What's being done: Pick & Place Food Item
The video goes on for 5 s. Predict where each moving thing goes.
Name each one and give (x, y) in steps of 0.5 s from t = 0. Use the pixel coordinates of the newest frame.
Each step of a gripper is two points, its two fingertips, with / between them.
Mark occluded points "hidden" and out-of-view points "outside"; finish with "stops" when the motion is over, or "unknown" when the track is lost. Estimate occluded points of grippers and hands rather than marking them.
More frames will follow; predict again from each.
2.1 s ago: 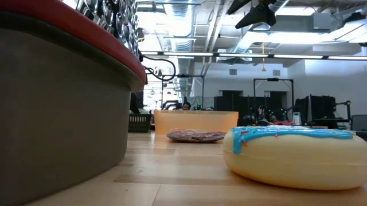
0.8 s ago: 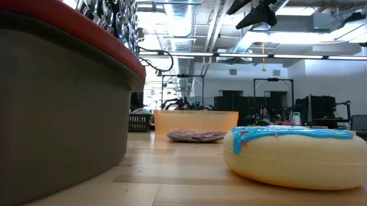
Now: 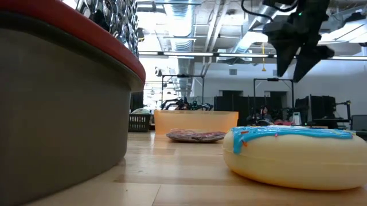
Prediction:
white frosted donut: (287, 133) (287, 133) (287, 133) (287, 133) (286, 131) (259, 115) (220, 86) (185, 72) (150, 87) (142, 95) (140, 100)
robot's left gripper: (130, 27)/(132, 22) (134, 22)/(136, 17) (135, 21)/(137, 15) (135, 20)/(137, 14) (135, 20)/(137, 14) (134, 21)/(137, 15) (126, 27)/(129, 23) (104, 41)/(109, 39) (99, 43)/(105, 42) stops
robot's right gripper: (277, 77)/(292, 83) (263, 96)/(279, 102) (274, 122)/(291, 125) (286, 128)/(305, 129) (282, 134)/(300, 135) (258, 120)/(266, 123) (215, 76)/(220, 80) (185, 69)/(189, 72) (149, 84)/(153, 86) (141, 92)/(145, 93) (140, 102)/(144, 102)

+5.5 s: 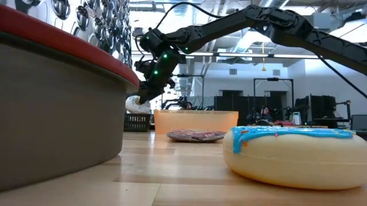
white frosted donut: (138, 106) (136, 106) (136, 111) (135, 117) stops
robot's left gripper: (102, 44)/(107, 41) (102, 44)/(108, 41) (104, 41)/(110, 37) (104, 40)/(110, 35) (104, 40)/(109, 35) (108, 19)/(106, 7) (112, 9)/outside outside outside outside outside
robot's right gripper: (141, 102)/(145, 102) (138, 102)/(141, 102) (140, 105)/(145, 105) (138, 105)/(147, 105) (144, 89)/(151, 90) (186, 73)/(190, 76) (201, 25)/(204, 34) outside outside (272, 73)/(303, 84) (319, 116)/(352, 125)

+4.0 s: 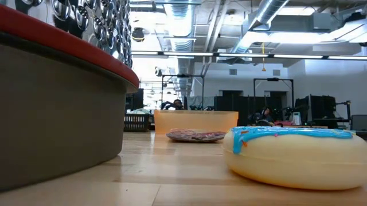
blue frosted donut: (297, 158) (297, 158) (297, 158) (291, 149) (260, 106) (229, 64) (204, 32) (188, 17) (178, 8) (177, 8) (175, 8)
robot's left gripper: outside outside outside outside outside outside outside (154, 1)/outside (169, 6)/outside (169, 8)/(171, 1) (169, 6)/(170, 3)
robot's right gripper: outside (272, 73)/(303, 84) (319, 116)/(352, 125) (295, 148)/(331, 155) (284, 155)/(310, 159) (233, 92)/(247, 97) (202, 30)/(210, 36) (182, 16)/(188, 22) (180, 14)/(186, 20) (180, 12)/(185, 19) (177, 7)/(183, 15)

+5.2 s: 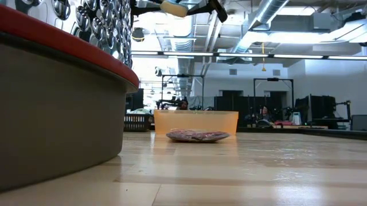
blue frosted donut: (174, 8) (148, 33) (131, 74) (134, 99) (136, 105) (135, 109) (135, 109) (135, 109) (136, 108) (136, 106) (135, 110)
robot's left gripper: (165, 8)/(166, 5) (141, 24)/(142, 22) (122, 68)/(123, 66) (133, 85)/(134, 83) (134, 98)/(135, 96) (134, 84)/(137, 80) (133, 82)/(131, 79) (127, 101)/(123, 100) (132, 109)/(132, 109) (139, 92)/(139, 92) (137, 90)/(137, 90)
robot's right gripper: (175, 3)/(183, 14) outside/(182, 11) outside/(190, 12) outside/(191, 6) outside/(198, 1) outside outside outside outside outside outside

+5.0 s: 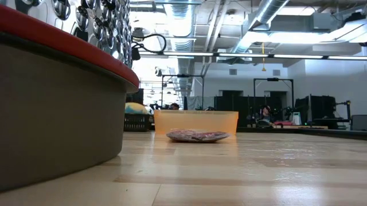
robot's left gripper: (137, 90)/(137, 90) (130, 102)/(128, 101) (135, 107)/(134, 108) (139, 97)/(139, 98) (139, 103)/(139, 104) (138, 100)/(138, 101) (138, 99)/(138, 102) (135, 107)/(134, 110) (134, 102)/(133, 104) (137, 99)/(136, 102) (138, 107)/(137, 110)
robot's right gripper: outside outside/(207, 1) outside/(208, 2) outside/(211, 4) outside/(211, 4) outside/(213, 4) (206, 1)/(217, 13) outside/(218, 11) stops

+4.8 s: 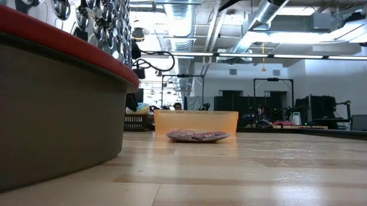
robot's left gripper: (136, 106)/(135, 109) (137, 107)/(137, 110) (135, 98)/(135, 99) (135, 101)/(135, 102) (133, 104)/(132, 106) (132, 99)/(132, 103) (132, 96)/(131, 100) (131, 88)/(131, 91) (128, 102)/(128, 105) (130, 103)/(130, 108) (131, 88)/(132, 92)
robot's right gripper: outside/(218, 11) outside/(219, 10) outside/(219, 10) outside/(222, 5) outside/(225, 3) outside/(224, 2) outside/(224, 2) outside/(225, 2) outside/(225, 3) outside/(228, 8) outside/(229, 8)

